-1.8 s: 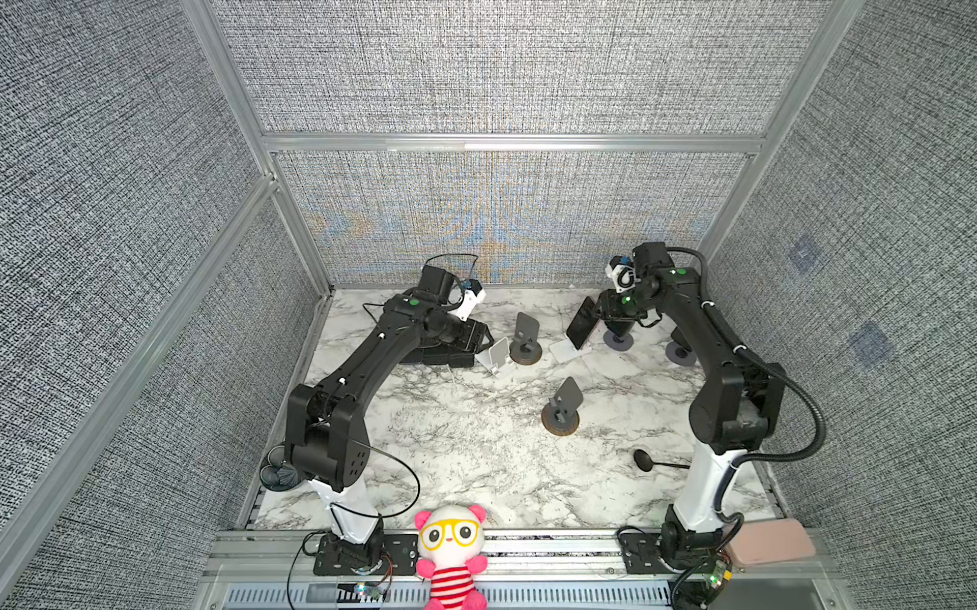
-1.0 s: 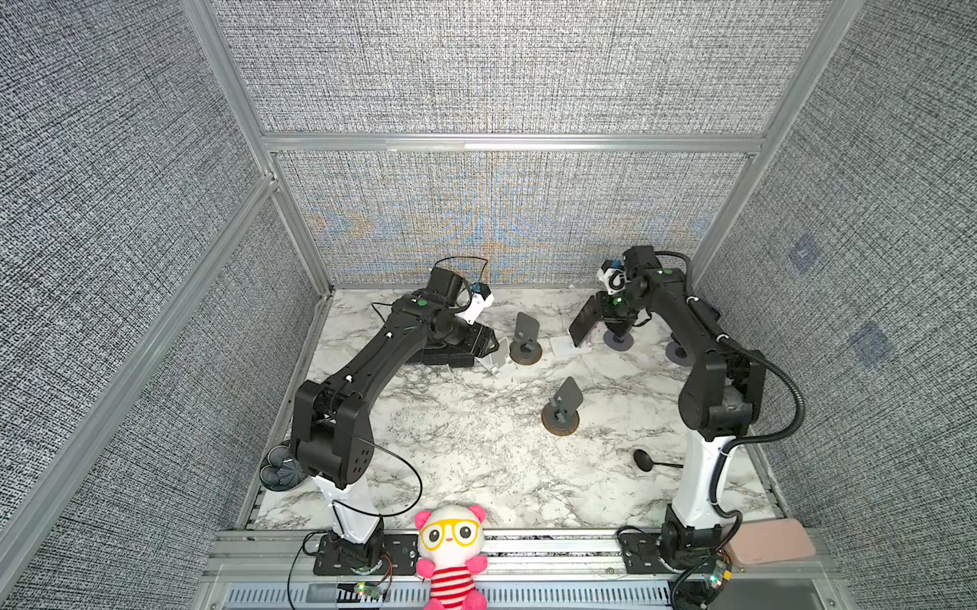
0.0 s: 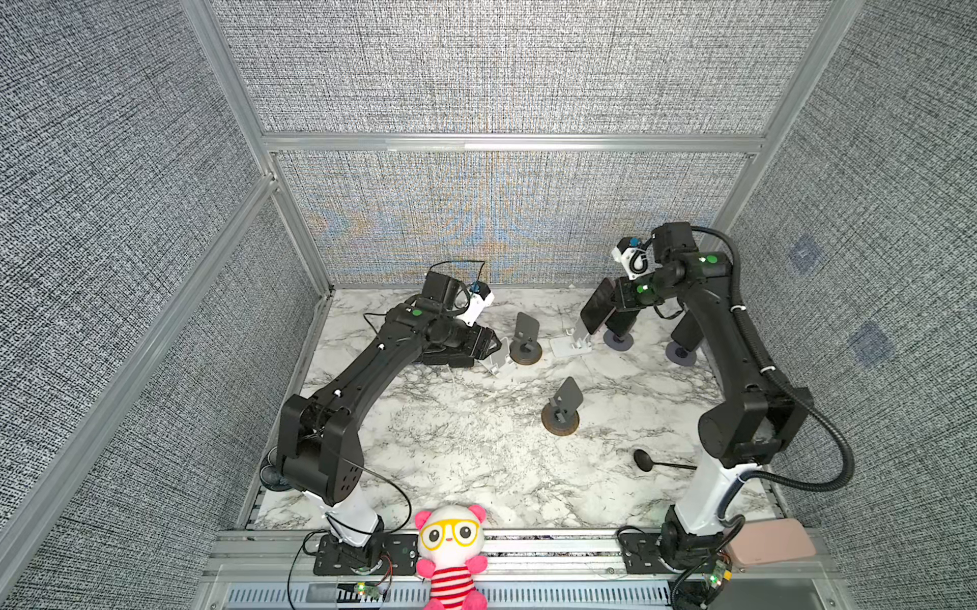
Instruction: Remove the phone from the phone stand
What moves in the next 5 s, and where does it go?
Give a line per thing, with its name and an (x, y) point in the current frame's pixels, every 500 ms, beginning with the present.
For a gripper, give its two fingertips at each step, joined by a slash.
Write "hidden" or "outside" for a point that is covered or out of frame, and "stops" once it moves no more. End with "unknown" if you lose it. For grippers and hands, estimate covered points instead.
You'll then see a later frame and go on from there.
black smartphone: (598, 305) (569, 325) (553, 357) (539, 371) (533, 377) (531, 378) (531, 378) (532, 377) (525, 377) (506, 377) (482, 380)
robot's left gripper: (478, 336)/(500, 346) (486, 332)/(505, 350) (492, 355)/(505, 378) (506, 360)/(512, 381) (515, 370)/(517, 384) (522, 379)/(523, 386) (525, 383)/(525, 385) (525, 383)/(525, 385) (522, 386)/(523, 387) (500, 381)/(502, 381) (475, 385)/(477, 384)
robot's right gripper: (609, 300)/(610, 300) (585, 318)/(586, 318) (570, 348)/(570, 347) (557, 362)/(557, 361) (551, 366)/(550, 365) (549, 367)/(549, 366) (549, 368)/(548, 367) (554, 375)/(549, 357) (569, 353)/(580, 332) (596, 349)/(618, 334) (611, 361)/(635, 348)

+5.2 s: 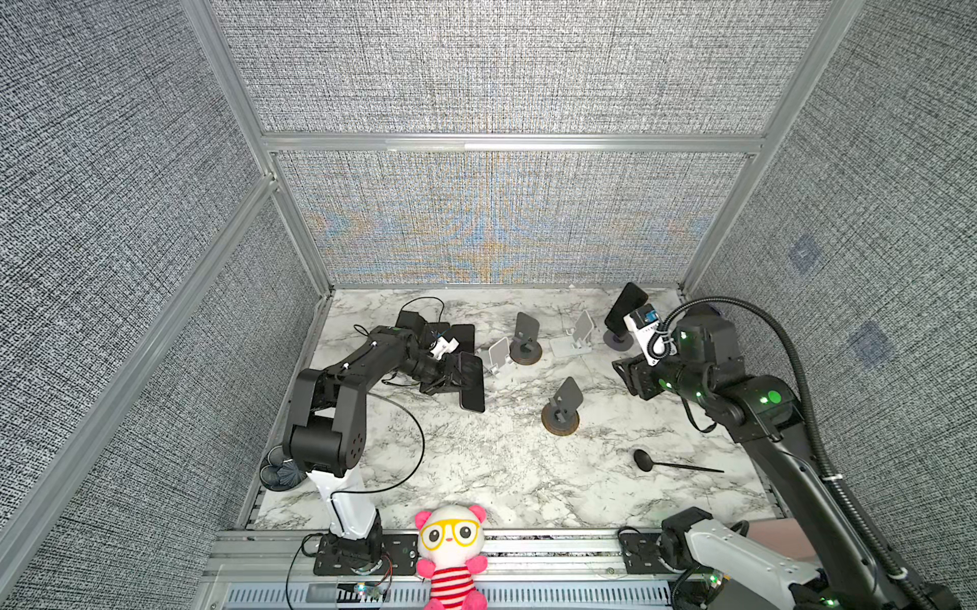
robot's left gripper: (469, 389)/(470, 388) (463, 400)/(465, 400) (462, 402)/(464, 401) (463, 401)/(464, 400) (458, 402)/(461, 400) (451, 403)/(458, 399) (446, 403)/(459, 396) (439, 401)/(453, 395) (421, 370)/(438, 367) (415, 336)/(434, 338) (420, 328)/(440, 331)
robot's right gripper: (614, 364)/(639, 351) (614, 368)/(639, 356) (613, 371)/(638, 358) (613, 373)/(638, 360) (613, 373)/(637, 360) (613, 373)/(637, 360) (614, 373)/(638, 360) (614, 374)/(639, 361) (637, 356)/(665, 348) (719, 330)/(753, 335) (715, 306)/(742, 311)

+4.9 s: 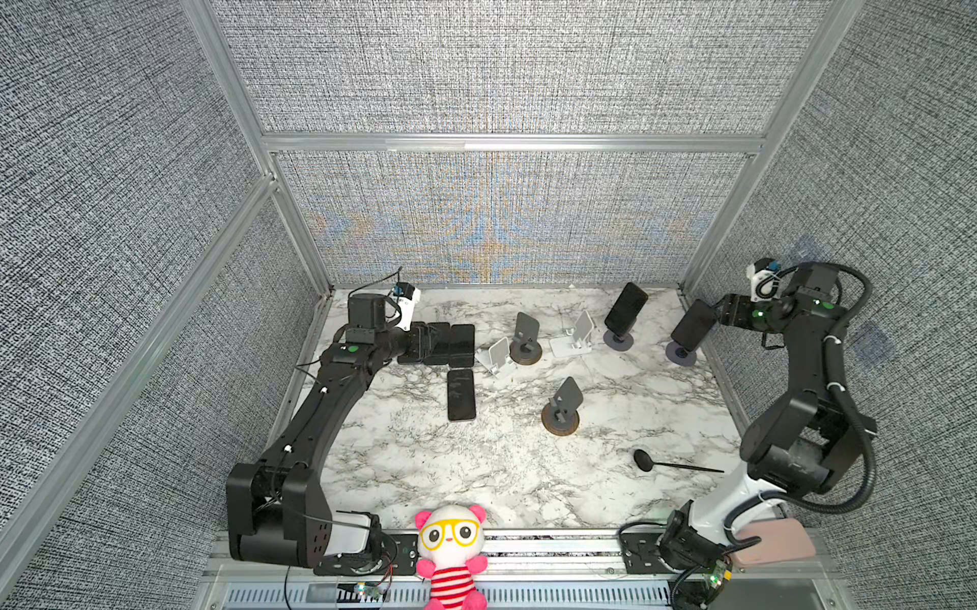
black smartphone: (693, 326) (693, 326) (693, 326) (693, 325) (693, 319) (687, 305) (658, 295) (611, 324) (567, 353) (559, 369) (554, 369)
robot's left gripper: (421, 330)/(440, 333) (429, 320)/(448, 326) (425, 319)/(455, 328) (426, 319)/(455, 328) (427, 321)/(456, 329) (426, 320)/(456, 328) (431, 323)/(459, 331) (468, 331)/(490, 345) (510, 350)/(522, 363) (531, 362)/(537, 371) (543, 370)/(546, 375)
robot's right gripper: (715, 309)/(742, 313) (706, 302)/(728, 306) (701, 311)/(715, 315) (705, 313)/(711, 315) (710, 311)/(711, 311) (705, 295)/(706, 295) (672, 276)/(673, 276) (624, 299)/(625, 299) (585, 337)/(585, 337) (574, 351)/(574, 350) (571, 351)/(571, 350)

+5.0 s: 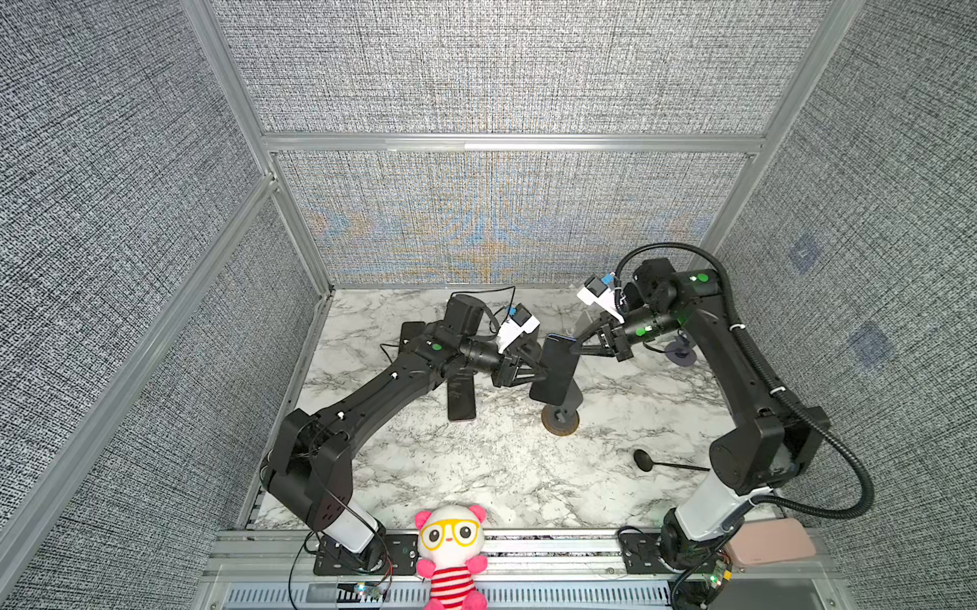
black smartphone: (554, 369) (556, 371) (555, 370) (544, 367) (511, 362) (447, 377) (425, 388) (429, 392) stops
robot's left gripper: (543, 370)/(546, 375) (546, 374)/(547, 375) (547, 374)/(547, 375) (543, 372)/(544, 373) (504, 364)/(505, 365) (434, 383)/(436, 383) (420, 388)/(422, 387) (425, 393)/(427, 392) (429, 394)/(432, 393) (420, 400)/(430, 395) (417, 395)/(434, 388)
robot's right gripper: (571, 351)/(571, 350) (569, 349)/(569, 349) (567, 351)/(567, 345) (576, 342)/(578, 336) (588, 341)/(598, 334) (597, 354)/(608, 347) (607, 364)/(620, 357) (606, 359)/(619, 353) (606, 364)/(619, 357) stops

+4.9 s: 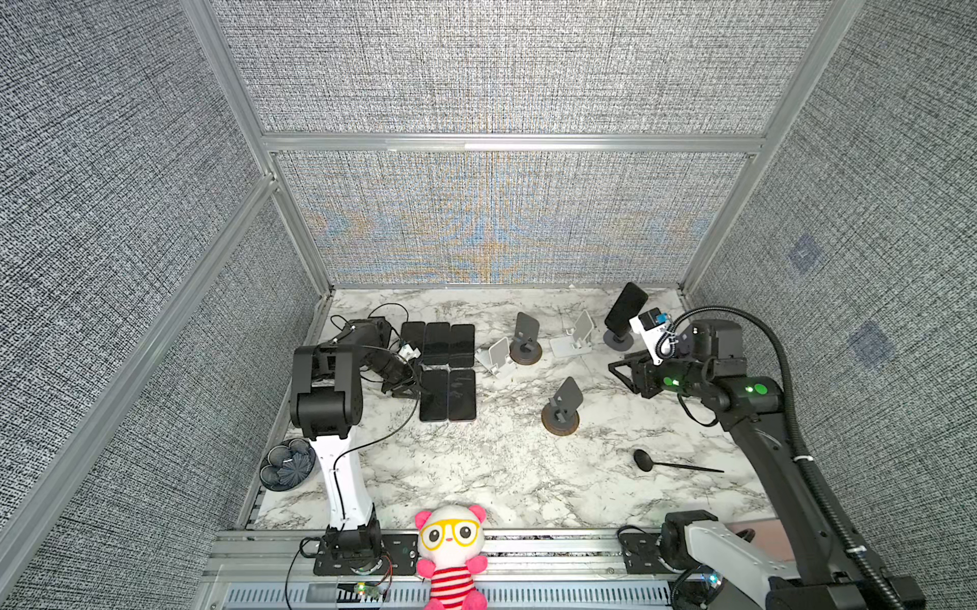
black smartphone: (624, 310) (624, 310) (624, 310) (624, 310) (624, 310) (624, 310) (624, 310) (630, 302) (638, 294) (621, 296) (566, 331)
robot's left gripper: (420, 397)/(432, 392) (408, 385)/(436, 374) (403, 363)/(433, 356) (406, 353)/(436, 351) (413, 352)/(442, 350) (420, 354)/(447, 351) (420, 353)/(447, 350) (419, 352)/(446, 349) (419, 352)/(446, 349) (419, 350)/(446, 347) (436, 341)/(459, 346)
robot's right gripper: (609, 366)/(623, 360) (628, 355)/(645, 352) (658, 337)/(684, 337) (663, 319)/(688, 321) (645, 301)/(662, 303) (633, 301)/(646, 303) (635, 297)/(639, 298) (643, 291)/(644, 291) (653, 282)/(654, 282) (637, 283)/(638, 283) (581, 317)/(581, 316)

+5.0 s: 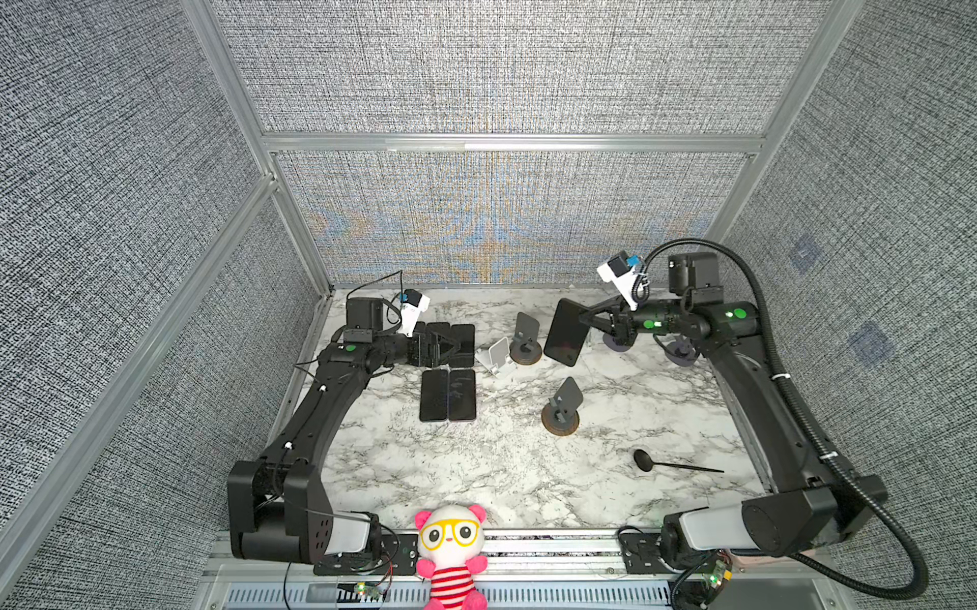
black smartphone: (566, 331) (549, 376) (536, 387) (527, 386) (521, 386) (521, 387) (504, 379) (472, 370) (420, 384) (403, 392) (403, 390)
robot's left gripper: (436, 341)/(459, 346) (477, 357)/(487, 373) (495, 374)/(499, 386) (505, 380)/(508, 393) (514, 385)/(515, 392) (515, 387)/(516, 389) (510, 382)/(511, 384) (468, 372)/(470, 372) (416, 385)/(418, 385) (401, 392)/(403, 392) (400, 388)/(402, 387)
robot's right gripper: (581, 317)/(582, 316) (558, 362)/(558, 361) (548, 367)/(548, 366) (539, 366)/(539, 365) (532, 366)/(531, 365) (532, 371)/(531, 364) (539, 368)/(541, 356) (562, 355)/(573, 343) (574, 353)/(588, 341) (581, 357)/(596, 346) (586, 362)/(602, 350)

